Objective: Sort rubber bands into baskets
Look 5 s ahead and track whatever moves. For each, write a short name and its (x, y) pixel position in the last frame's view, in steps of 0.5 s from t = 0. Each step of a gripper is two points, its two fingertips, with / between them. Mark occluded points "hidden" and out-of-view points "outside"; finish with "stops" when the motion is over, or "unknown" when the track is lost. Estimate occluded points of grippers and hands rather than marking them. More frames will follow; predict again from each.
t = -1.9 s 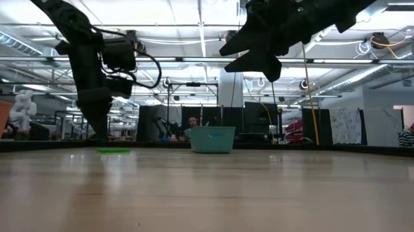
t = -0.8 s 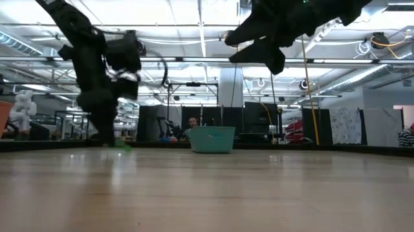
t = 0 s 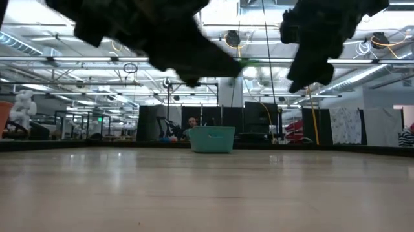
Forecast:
robot's left gripper: (232, 72)/(232, 72) outside outside outside outside (351, 35)/(356, 19) (206, 3)/outside (134, 0)/outside (120, 23)/(114, 11) (112, 9)/outside (109, 29)/(104, 19)
robot's right gripper: (287, 78)/(288, 90) (354, 68)/(352, 88) (356, 67)/(355, 83) (353, 68)/(352, 84) (353, 68)/(352, 84) (348, 65)/(348, 82) (305, 49)/(306, 65) outside/(295, 18) outside/(338, 24) outside (270, 30)/(270, 30)

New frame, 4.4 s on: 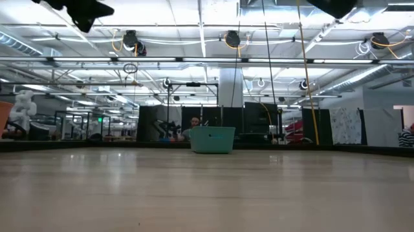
robot's left gripper: (116, 13)/outside (111, 24)/(105, 14) (105, 49)/(100, 40) (107, 58)/(103, 49) stops
robot's right gripper: outside (273, 14)/(273, 14) (284, 69)/(284, 69) (301, 100)/(301, 100) (308, 109)/(308, 109) stops

